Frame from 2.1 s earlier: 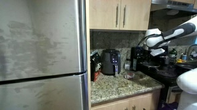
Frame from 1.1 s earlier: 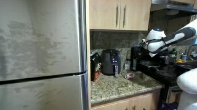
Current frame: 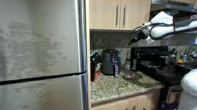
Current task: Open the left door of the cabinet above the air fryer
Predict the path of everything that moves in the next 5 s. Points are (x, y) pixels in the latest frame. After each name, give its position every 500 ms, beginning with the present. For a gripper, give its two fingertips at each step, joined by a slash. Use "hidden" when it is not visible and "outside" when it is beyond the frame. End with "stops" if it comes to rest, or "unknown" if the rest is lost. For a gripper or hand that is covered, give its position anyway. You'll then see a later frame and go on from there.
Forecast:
gripper: (134, 42)/(129, 44) (128, 30)/(123, 30) (126, 25)/(120, 24) (122, 19)/(117, 15) (124, 16)/(119, 11) (120, 16)/(115, 12) (117, 18)/(112, 13) (117, 18)/(113, 14) (117, 18)/(116, 17) (117, 18)/(116, 17) (119, 17)/(118, 16)

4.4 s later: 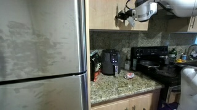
gripper: (117, 18)/(116, 17) (118, 17)/(117, 16) (119, 17)/(118, 16) (119, 16)/(118, 15) (120, 14)/(119, 13) (120, 14)/(119, 13) (120, 12)/(120, 11) (117, 6)/(116, 4) (107, 18)/(107, 16) (125, 30)/(124, 27) (145, 19)/(143, 18)

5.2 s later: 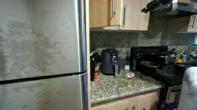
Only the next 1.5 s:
gripper: (145, 12)/(142, 11) (141, 17)/(139, 16) (123, 25)/(120, 24) (117, 21)/(114, 19)

